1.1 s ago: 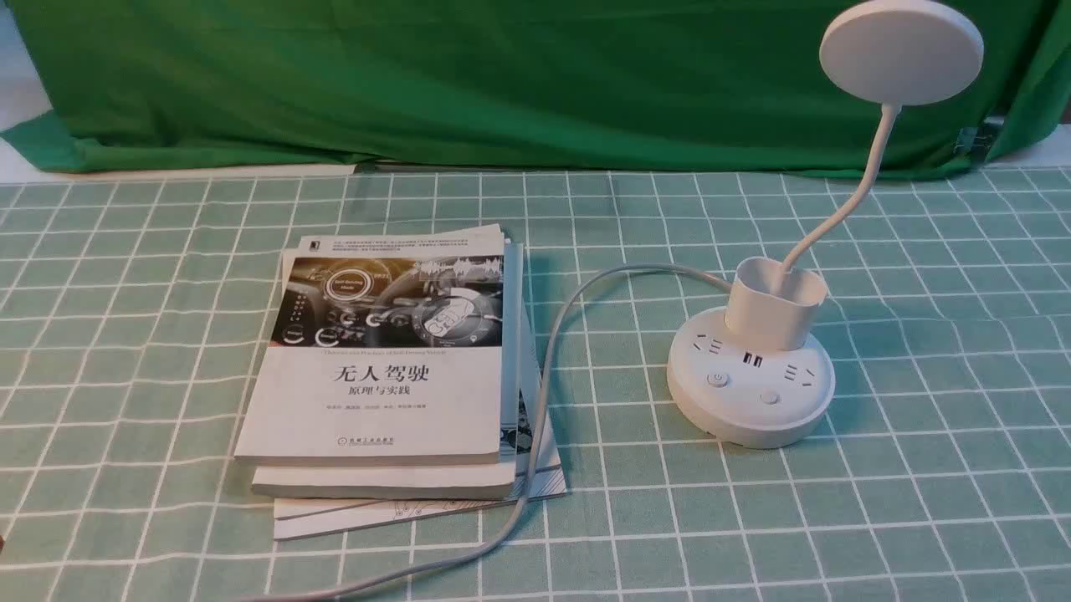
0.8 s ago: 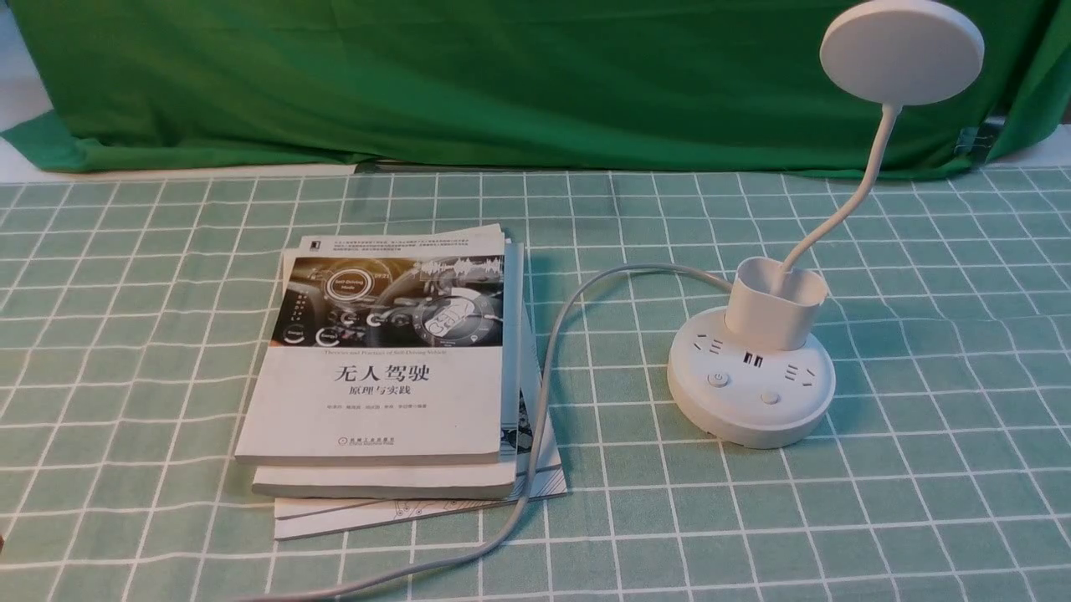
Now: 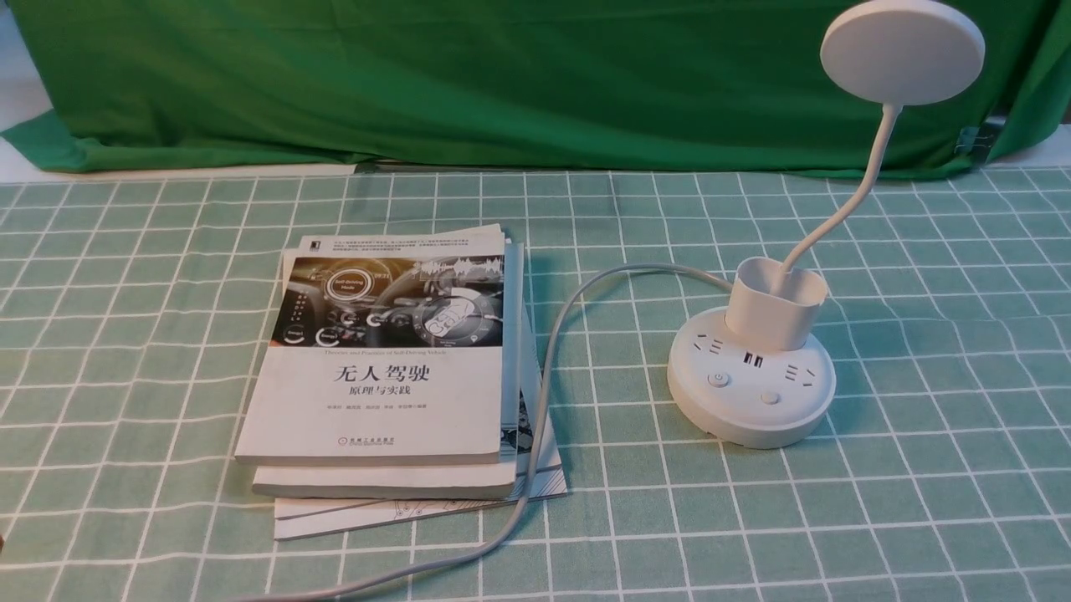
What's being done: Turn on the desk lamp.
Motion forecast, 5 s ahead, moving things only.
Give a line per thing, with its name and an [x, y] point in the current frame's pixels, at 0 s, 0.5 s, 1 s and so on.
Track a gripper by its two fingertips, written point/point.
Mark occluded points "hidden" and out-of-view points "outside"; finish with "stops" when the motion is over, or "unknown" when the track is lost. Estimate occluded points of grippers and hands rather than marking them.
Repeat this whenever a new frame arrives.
robot's right gripper: outside outside outside outside [923, 455]/[927, 453] [795, 398]/[799, 396] [774, 373]/[776, 372] [775, 390]/[778, 388] [776, 395]/[780, 393] [801, 368]/[805, 366] [939, 348]/[948, 344]

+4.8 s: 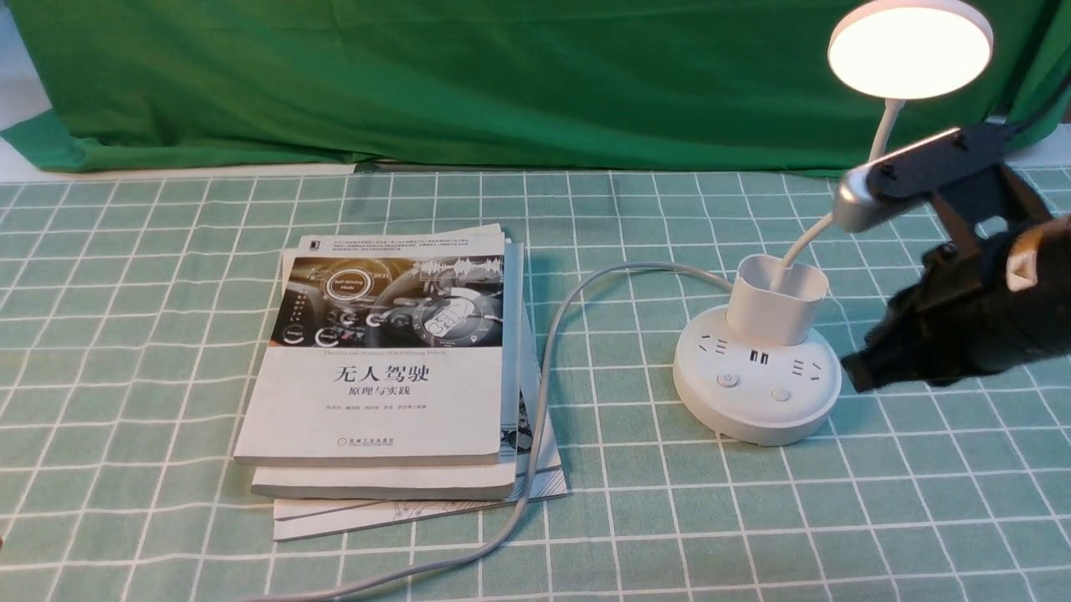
robot's right gripper: [876, 343]/[883, 340] outside outside outside outside outside stops

